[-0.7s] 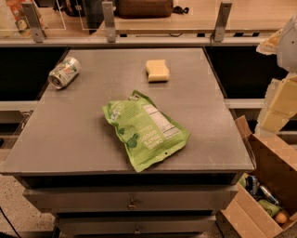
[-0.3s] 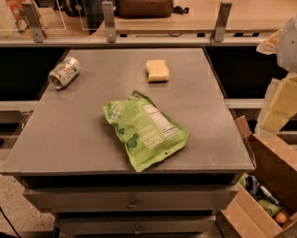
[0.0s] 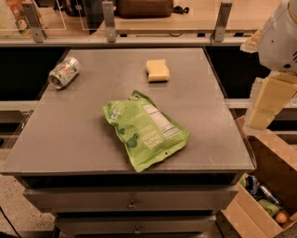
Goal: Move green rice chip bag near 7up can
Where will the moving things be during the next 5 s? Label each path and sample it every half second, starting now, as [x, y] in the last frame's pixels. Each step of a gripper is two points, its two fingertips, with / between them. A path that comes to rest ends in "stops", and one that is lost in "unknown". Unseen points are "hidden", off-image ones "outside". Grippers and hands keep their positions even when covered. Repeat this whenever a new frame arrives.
green rice chip bag: [145, 131] [145, 131] [145, 131] [145, 131] [145, 131] [145, 131] [145, 130] [144, 130] [143, 129] [143, 128] [142, 121]
robot gripper: [250, 132]/[242, 48] [214, 128]/[206, 48] [181, 127]/[177, 50] [155, 129]/[155, 53] [141, 133]/[144, 60] [131, 140]/[140, 73] [127, 143]/[139, 88] [127, 144]/[139, 105] [127, 142]/[137, 114] [128, 141]/[136, 117] [129, 130]/[138, 111]

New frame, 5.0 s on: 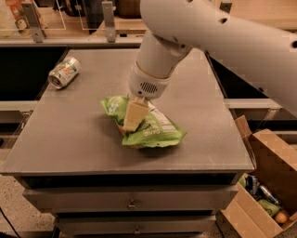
green rice chip bag: [142, 121] [143, 101] [136, 91] [126, 86] [116, 80] [105, 71] [95, 65] [92, 67] [89, 68] [88, 72] [89, 76]
robot gripper: [129, 130]/[138, 111] [132, 109]/[140, 90] [125, 98]/[133, 80] [114, 92]/[122, 74] [103, 86]/[111, 68] [91, 76]/[100, 59] [80, 69]/[90, 54] [77, 70]/[87, 56] [74, 71]/[85, 57] [73, 74]/[84, 61] [74, 77]/[85, 64]

